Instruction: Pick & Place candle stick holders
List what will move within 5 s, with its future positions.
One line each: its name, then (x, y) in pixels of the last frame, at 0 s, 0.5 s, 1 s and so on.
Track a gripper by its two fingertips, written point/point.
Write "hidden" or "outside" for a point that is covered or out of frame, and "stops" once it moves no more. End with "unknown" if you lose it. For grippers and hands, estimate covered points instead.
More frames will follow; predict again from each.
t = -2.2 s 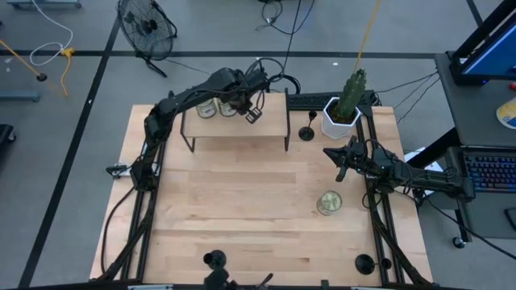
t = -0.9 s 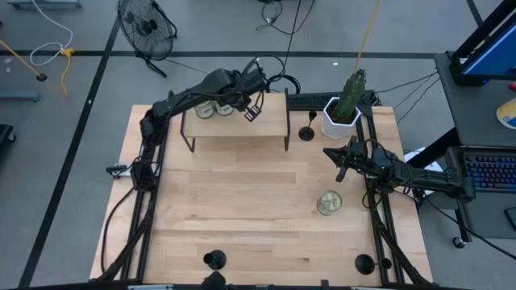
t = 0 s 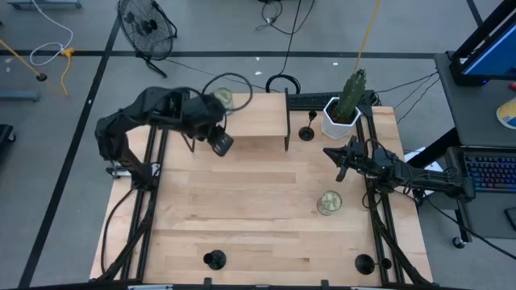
robot's left gripper: (223, 133)/(226, 136) (229, 140)/(231, 143) (229, 155)/(230, 157) (213, 160)/(214, 162) (203, 164)/(204, 167) stops
robot's right gripper: (324, 151)/(324, 151) (325, 148)/(325, 148) (326, 146)/(326, 145) (329, 144)/(329, 143) (330, 145)/(330, 145) (327, 151)/(327, 151) (324, 163)/(324, 163) (323, 168)/(323, 168) (330, 175)/(330, 175) (347, 183)/(348, 182) (345, 182)/(351, 176)

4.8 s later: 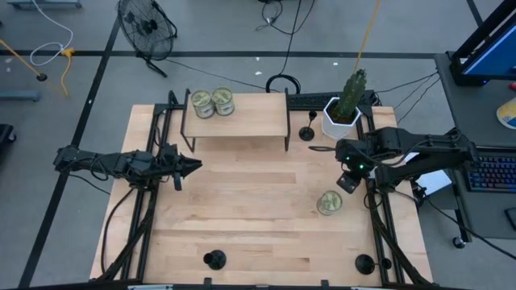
glass jar candle: (329, 203) (329, 203) (329, 203) (329, 203) (329, 203) (328, 203) (327, 203) (313, 194) (290, 187) (269, 176) (254, 172)
robot's left gripper: (202, 163)/(203, 165) (202, 162)/(203, 165) (202, 162)/(203, 165) (202, 162)/(203, 165) (202, 162)/(203, 165) (202, 162)/(203, 165) (202, 162)/(203, 165) (202, 159)/(202, 162) (203, 163)/(203, 166) (205, 159)/(205, 162) (215, 158)/(216, 161)
robot's right gripper: (346, 184)/(349, 181) (345, 184)/(353, 178) (340, 191)/(348, 186) (339, 198)/(347, 193) (336, 199)/(343, 196) (336, 197)/(338, 196) (337, 195)/(337, 195) (322, 186)/(322, 186) (299, 176)/(299, 176) (276, 164)/(276, 164) (262, 158)/(262, 158)

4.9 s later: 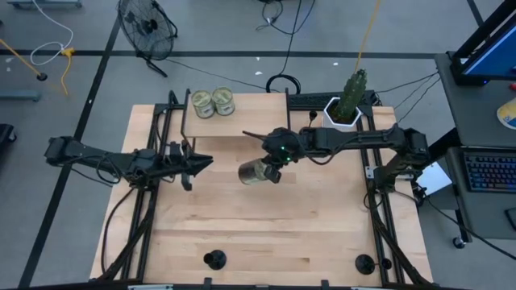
glass jar candle: (254, 172) (255, 171) (256, 171) (256, 171) (254, 176) (255, 183) (255, 183) (256, 184) (255, 183) (253, 180) (252, 177)
robot's left gripper: (213, 158)/(213, 161) (228, 165)/(228, 168) (241, 169)/(241, 180) (246, 161)/(248, 179) (254, 164)/(254, 183) (255, 171)/(255, 189) (255, 173)/(255, 190) (255, 173)/(256, 190) (255, 171)/(256, 189) (255, 170)/(256, 189) (257, 167)/(259, 186)
robot's right gripper: (263, 159)/(263, 159) (262, 156)/(262, 156) (262, 157)/(262, 157) (264, 158)/(264, 158) (259, 164)/(259, 164) (258, 168)/(258, 168) (258, 168)/(258, 168) (258, 168)/(258, 168) (257, 168)/(257, 168) (255, 167)/(255, 167) (253, 165)/(253, 165)

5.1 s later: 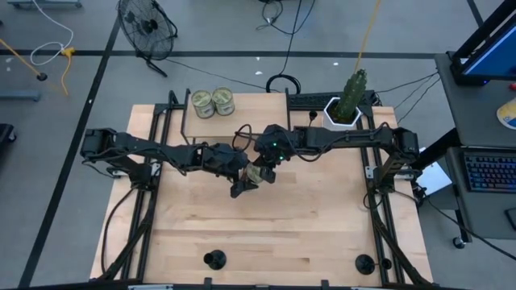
glass jar candle: (252, 176) (252, 175) (252, 175) (252, 175) (247, 176) (241, 166) (229, 139) (216, 123) stops
robot's left gripper: (257, 166)/(259, 186) (257, 165)/(259, 184) (258, 165)/(259, 183) (257, 166)/(259, 183) (251, 170)/(253, 188) (244, 161)/(250, 177) (229, 129)/(243, 141) (209, 112)/(228, 117) (209, 115)/(228, 116) (210, 117)/(229, 117) (207, 112)/(226, 112)
robot's right gripper: (253, 165)/(253, 165) (253, 164)/(253, 164) (252, 164)/(252, 164) (251, 164)/(252, 163) (251, 166)/(252, 161) (266, 160)/(268, 155) (295, 160)/(295, 159) (296, 158)/(296, 158) stops

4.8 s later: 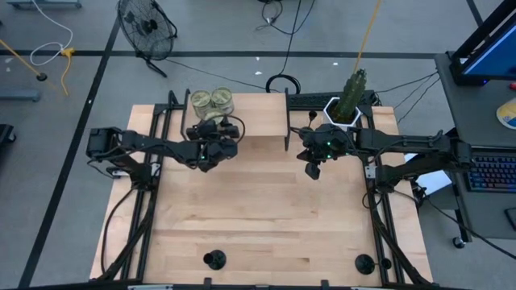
robot's left gripper: (208, 114)/(226, 113) (206, 111)/(227, 111) (206, 111)/(227, 110) (207, 109)/(227, 108) (202, 104)/(223, 104) (196, 99)/(218, 98) (197, 93)/(219, 96) (213, 118)/(229, 127) (218, 133)/(226, 137) (215, 132)/(223, 135) (214, 130)/(221, 133)

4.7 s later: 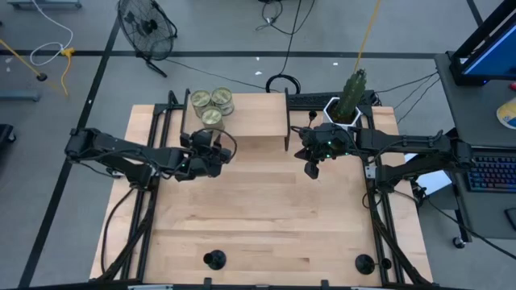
robot's left gripper: (215, 131)/(222, 134) (213, 129)/(221, 131) (213, 129)/(220, 132) (217, 142)/(223, 146) (204, 135)/(210, 140) (196, 146)/(198, 153) (196, 159)/(197, 167) (186, 163)/(185, 170) (188, 164)/(187, 171) (194, 166)/(193, 173) (199, 172)/(198, 179)
robot's right gripper: (295, 154)/(295, 154) (295, 154)/(295, 154) (295, 154)/(295, 154) (295, 154)/(295, 154) (295, 154)/(295, 154) (295, 154)/(295, 154) (292, 152)/(292, 152) (296, 159)/(296, 159) (310, 155)/(310, 155) (316, 160)/(316, 160) (320, 159)/(320, 159)

